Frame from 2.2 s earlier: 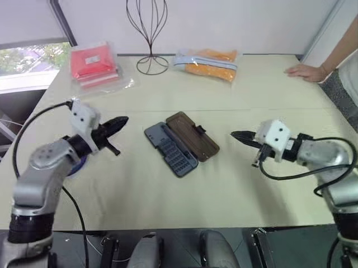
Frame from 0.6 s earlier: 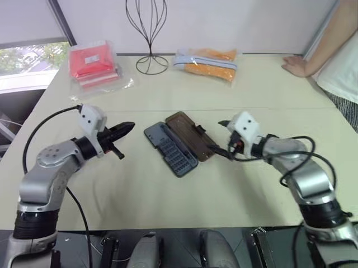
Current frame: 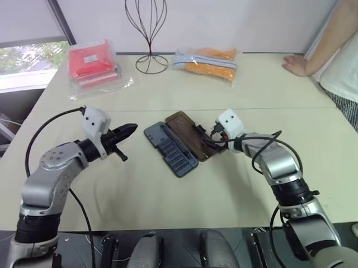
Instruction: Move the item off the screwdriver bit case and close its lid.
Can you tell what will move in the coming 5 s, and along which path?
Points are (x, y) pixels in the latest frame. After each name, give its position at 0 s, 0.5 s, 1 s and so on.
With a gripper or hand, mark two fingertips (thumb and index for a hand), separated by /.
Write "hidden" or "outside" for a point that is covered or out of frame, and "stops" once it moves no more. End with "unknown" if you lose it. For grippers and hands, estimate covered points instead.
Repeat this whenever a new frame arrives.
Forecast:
screwdriver bit case with brown lid: (182, 144) (186, 154) (189, 166) (193, 177) (193, 183) stops
left gripper: (137, 125)/(137, 126) (136, 124)/(136, 125) (136, 123)/(136, 125) (135, 122)/(135, 124) (136, 123)/(136, 125) (144, 139)/(144, 140) (158, 176)/(158, 178) (167, 197)/(167, 199) (172, 195)/(172, 197) (171, 195)/(171, 197) (168, 187)/(168, 190)
right gripper: (211, 129)/(202, 139) (208, 138)/(205, 142) (207, 142)/(205, 145) (205, 147)/(205, 149) (205, 148)/(206, 158) (205, 142)/(207, 164) (206, 133)/(203, 160) (204, 135)/(199, 159) (202, 140)/(199, 162) (203, 146)/(199, 159) (200, 153)/(199, 156)

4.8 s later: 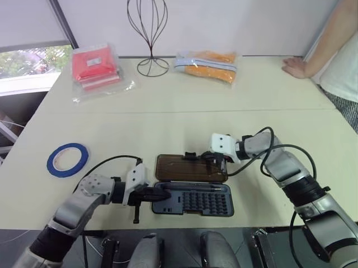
screwdriver bit case with brown lid: (193, 185) (191, 183) (189, 181) (188, 179) (188, 180) (189, 180) (189, 185) (192, 197) stops
left gripper: (171, 194)/(171, 197) (163, 177)/(163, 179) (156, 160)/(156, 161) (154, 145)/(154, 147) (161, 156)/(161, 158) (164, 158)/(164, 160) (164, 165)/(163, 167) (168, 194)/(167, 196) (168, 168)/(167, 170) (171, 162)/(170, 164) (180, 168)/(180, 170)
right gripper: (201, 155)/(200, 157) (199, 151)/(198, 154) (197, 148)/(197, 151) (195, 146)/(196, 148) (196, 143)/(196, 148) (214, 124)/(211, 148) (240, 109)/(229, 137) (242, 111)/(230, 137) (219, 138)/(215, 166) (200, 183)/(199, 186) (196, 205)/(196, 208)
human hand: (291, 58)/(284, 61) (292, 57)/(284, 60) (292, 57)/(284, 59) (293, 56)/(285, 59) (293, 56)/(285, 59) (293, 56)/(286, 59) (293, 56)/(285, 59) (291, 57)/(284, 59) (294, 67)/(290, 73) (299, 59)/(297, 64) (297, 59)/(294, 64)

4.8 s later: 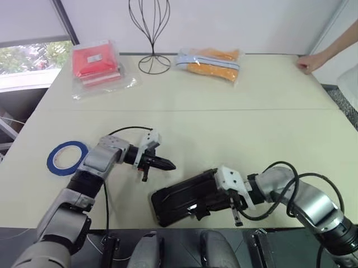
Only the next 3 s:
screwdriver bit case with brown lid: (192, 197) (194, 200) (192, 198) (189, 195) (185, 189) (182, 182) (182, 179)
left gripper: (176, 166)/(175, 169) (187, 170)/(187, 173) (188, 173)/(187, 175) (186, 175)/(185, 178) (182, 173)/(180, 175) (178, 167)/(176, 169) (176, 165)/(175, 167)
right gripper: (196, 201)/(196, 204) (196, 212)/(196, 214) (201, 214)/(202, 216) (197, 210)/(198, 213) (190, 204)/(190, 207) (184, 196)/(184, 198) (195, 186)/(195, 188)
human hand: (299, 59)/(297, 64) (293, 59)/(290, 64) (290, 59)/(287, 66) (288, 59)/(285, 66) (284, 59)/(281, 66) (280, 59)/(277, 66) (280, 60)/(277, 66)

